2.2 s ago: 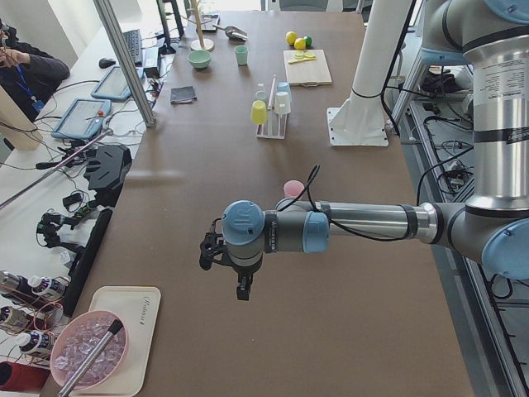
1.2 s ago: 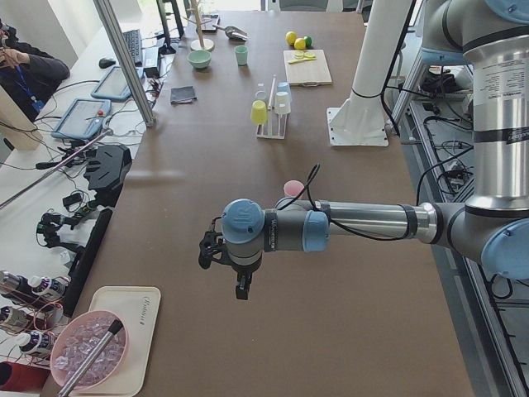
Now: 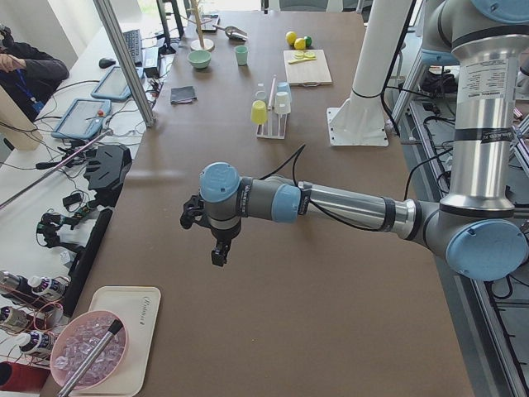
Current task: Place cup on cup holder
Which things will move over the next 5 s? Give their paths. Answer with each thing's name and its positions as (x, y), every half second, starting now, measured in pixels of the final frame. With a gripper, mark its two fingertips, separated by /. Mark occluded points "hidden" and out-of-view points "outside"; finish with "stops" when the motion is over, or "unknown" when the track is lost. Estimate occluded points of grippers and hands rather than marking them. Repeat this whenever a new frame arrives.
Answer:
robot's left gripper: (223, 259)/(235, 233) (219, 238)/(234, 216) (214, 210)/(230, 191) (223, 195)/(240, 178) (241, 190)/(257, 176) (256, 190)/(272, 177) (266, 187)/(281, 175) (266, 186)/(281, 173) (275, 191)/(290, 179) (279, 197)/(293, 185) (282, 199)/(297, 187)
robot's right gripper: (265, 15)/(262, 7) (255, 23)/(251, 17) (248, 33)/(244, 26) (241, 42)/(235, 34) (235, 46)/(230, 38) (233, 51)/(227, 43) (237, 50)/(230, 42) (241, 53)/(232, 46) (243, 56)/(232, 50) (245, 59)/(234, 53) (246, 59)/(234, 54)

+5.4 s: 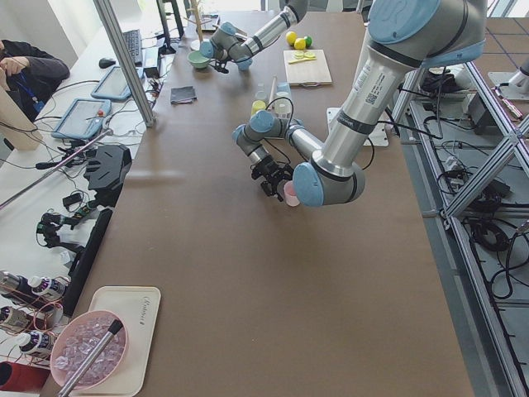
pink cup: (293, 193) (293, 193) (293, 194) (294, 195) (294, 196) (295, 196) (294, 196) (290, 193) (284, 190) (264, 185) (244, 181)
green cup: hidden hidden hidden hidden hidden (231, 44) (227, 46) (220, 50) (214, 53) (216, 52) (218, 52)
robot's left gripper: (283, 201)/(298, 189) (285, 203)/(300, 191) (287, 205)/(302, 192) (288, 207)/(303, 194) (290, 209)/(305, 196) (291, 210)/(306, 197) (294, 210)/(306, 199) (296, 207)/(307, 198) (277, 203)/(291, 194) (246, 196)/(264, 191) (230, 190)/(248, 187)
robot's right gripper: (247, 59)/(235, 54) (247, 58)/(236, 53) (248, 58)/(237, 54) (248, 57)/(238, 54) (246, 51)/(237, 48) (240, 43)/(231, 39) (231, 49)/(222, 45) (224, 56)/(216, 52) (219, 55)/(211, 51) stops

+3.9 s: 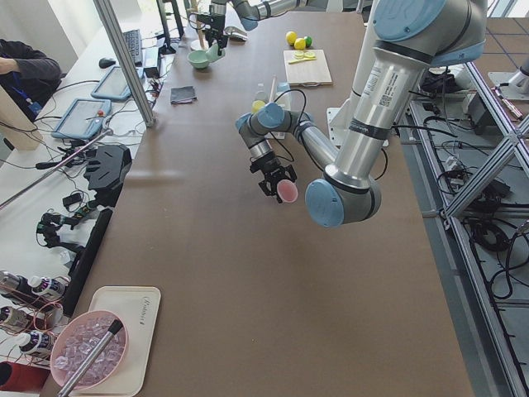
pink cup: (287, 190) (267, 186) (246, 181) (233, 176) (225, 168) (217, 162) (217, 160) (221, 156) (226, 149) (235, 133) (244, 117)
green cup: (214, 53) (216, 52) (218, 52) (225, 54) (235, 59) (245, 64) (255, 71) (258, 75) (262, 78) (264, 77) (266, 77)
robot's left gripper: (281, 203)/(294, 194) (249, 197)/(266, 192) (232, 190)/(250, 188) (217, 178)/(235, 179) (207, 170)/(225, 173) (207, 164)/(224, 166) (206, 161)/(223, 164) (209, 157)/(226, 159) (215, 145)/(231, 148) (222, 129)/(238, 130) (235, 117)/(251, 117)
robot's right gripper: (219, 55)/(211, 52) (221, 50)/(212, 47) (221, 51)/(212, 48) (227, 52)/(217, 51) (238, 54)/(226, 53) (251, 66)/(238, 64) (260, 73)/(247, 71) (265, 78)/(252, 76) (267, 80)/(254, 78) (270, 81)/(257, 79) (272, 78)/(259, 76)

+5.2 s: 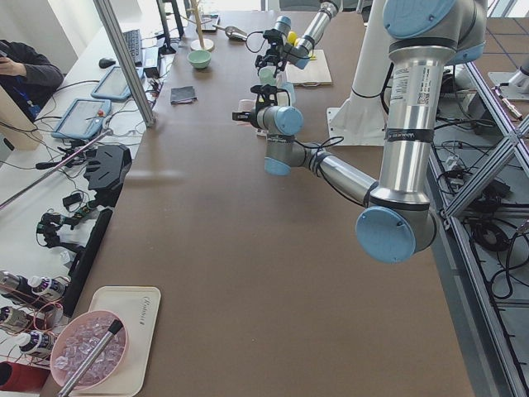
pink cup: (246, 112) (256, 100) (266, 92) (276, 86) (282, 85) (283, 88) (285, 90) (284, 95) (283, 99) (281, 104) hidden
green cup: (267, 77) hidden hidden hidden (263, 87) stops
robot's left gripper: (237, 114)/(253, 114) (242, 108)/(258, 109) (263, 94)/(278, 95) (272, 87)/(288, 86) (272, 86)/(287, 85) (278, 91)/(292, 89) (278, 91)/(292, 90) (276, 93)/(291, 91) (275, 94)/(289, 93) (271, 96)/(290, 93) (270, 95)/(289, 92)
robot's right gripper: (274, 77)/(258, 75) (276, 74)/(259, 72) (267, 69)/(251, 67) (252, 62)/(240, 58) (249, 48)/(240, 43) (252, 34)/(248, 27) (258, 20)/(259, 13) (262, 16)/(265, 8) (265, 15)/(267, 7) (268, 11)/(270, 4) (269, 11)/(271, 3)

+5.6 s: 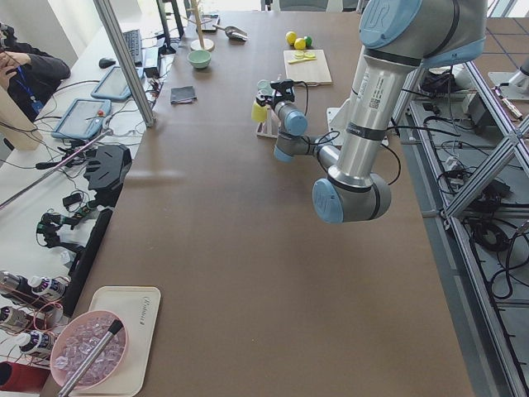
robot's left gripper: (258, 94)/(277, 91) (243, 101)/(262, 98) (225, 124)/(244, 121) (216, 155)/(233, 151) (208, 170)/(225, 165) (202, 189)/(217, 177) (201, 211)/(210, 191) (213, 238)/(217, 213) (243, 268)/(241, 240) (256, 288)/(259, 258) (252, 295)/(260, 265)

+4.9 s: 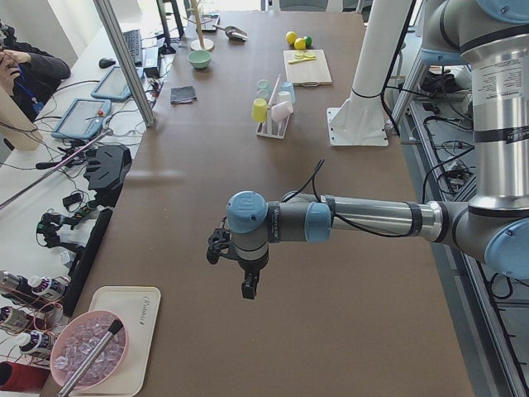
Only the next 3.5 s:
robot's left gripper: (252, 294)/(260, 264) (250, 295)/(258, 265) (248, 291)/(256, 262) (248, 293)/(256, 263) (246, 291)/(255, 262) (245, 290)/(254, 261) stops

